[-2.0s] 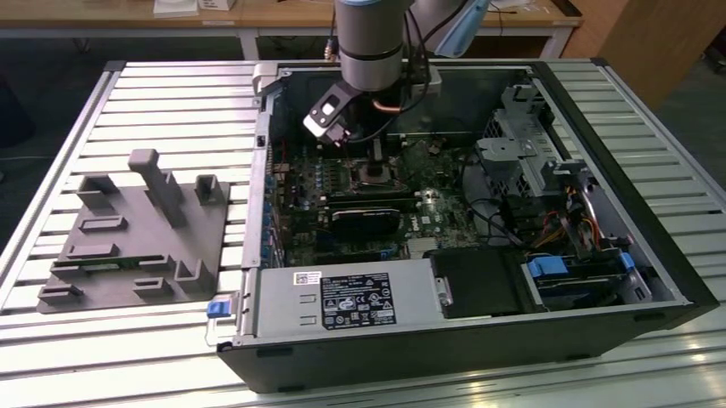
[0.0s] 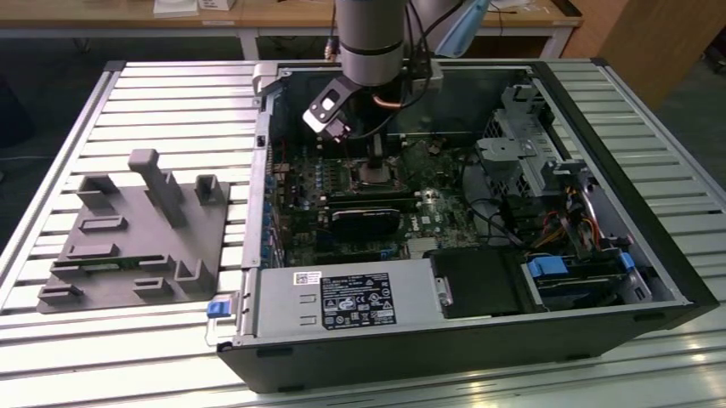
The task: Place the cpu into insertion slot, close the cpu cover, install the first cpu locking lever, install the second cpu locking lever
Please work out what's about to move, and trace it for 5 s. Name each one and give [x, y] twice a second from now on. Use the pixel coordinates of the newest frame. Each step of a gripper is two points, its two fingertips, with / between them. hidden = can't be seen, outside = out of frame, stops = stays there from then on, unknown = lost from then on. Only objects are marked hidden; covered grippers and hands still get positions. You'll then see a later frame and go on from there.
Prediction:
gripper: [375, 173]/[375, 173] [376, 169]/[376, 169] [377, 163]/[377, 163] [377, 158]/[377, 157] [378, 154]/[378, 154] [378, 154]/[378, 154] [378, 154]/[378, 154] [380, 154]/[380, 154] [383, 154]/[383, 154] stops

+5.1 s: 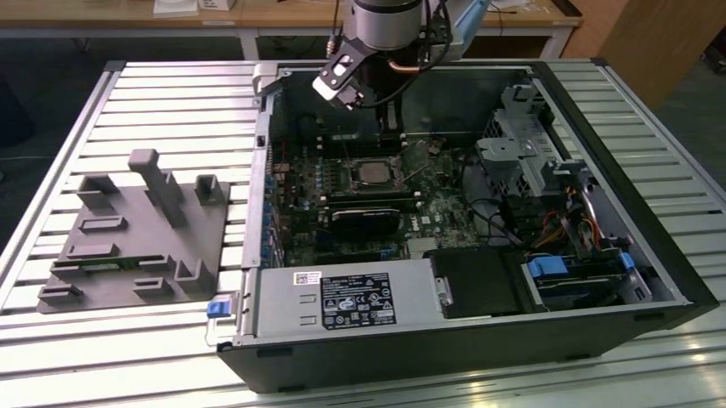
gripper: [387, 154]/[387, 153] [389, 154]/[389, 153] [393, 153]/[393, 153] [399, 153]/[399, 153] [406, 153]/[406, 152] [412, 152]/[412, 152] [416, 152]/[416, 152] [422, 152]/[421, 151] [427, 151]/[427, 151] [435, 151]/[435, 150] [439, 152]/[439, 151]

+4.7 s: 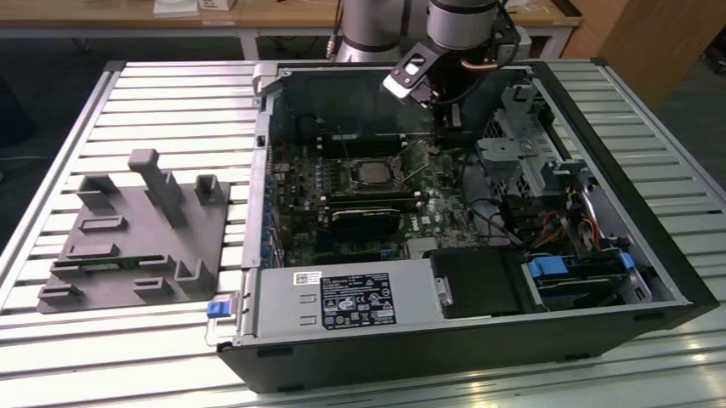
gripper: [437, 151]/[437, 150] [439, 153]/[439, 153] [437, 157]/[437, 157] [436, 160]/[436, 159] [436, 160]/[436, 159] [435, 160]/[435, 159] [433, 160]/[433, 160] [430, 160]/[430, 160] [427, 160]/[427, 160] [424, 160]/[424, 160] [421, 161]/[421, 160]

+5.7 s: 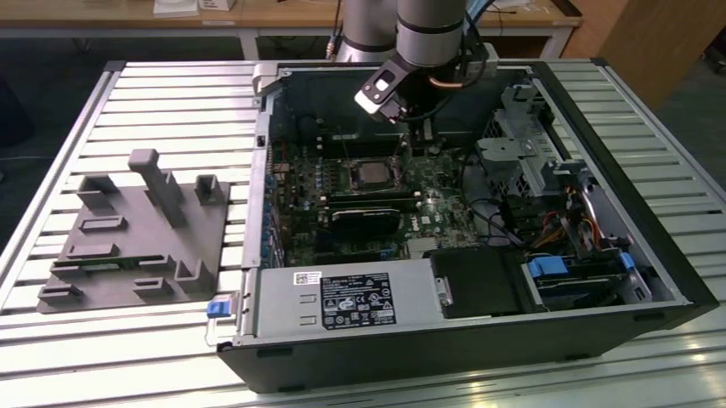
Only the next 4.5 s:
metal CPU socket cover: [403, 156] [399, 156] [389, 162] [374, 172] stops
gripper: [416, 161]/[415, 161] [411, 161]/[411, 161] [406, 161]/[406, 161] [401, 162]/[401, 162] [398, 162]/[398, 162] [396, 162]/[396, 162] [396, 162]/[396, 162] [390, 164]/[390, 163] stops

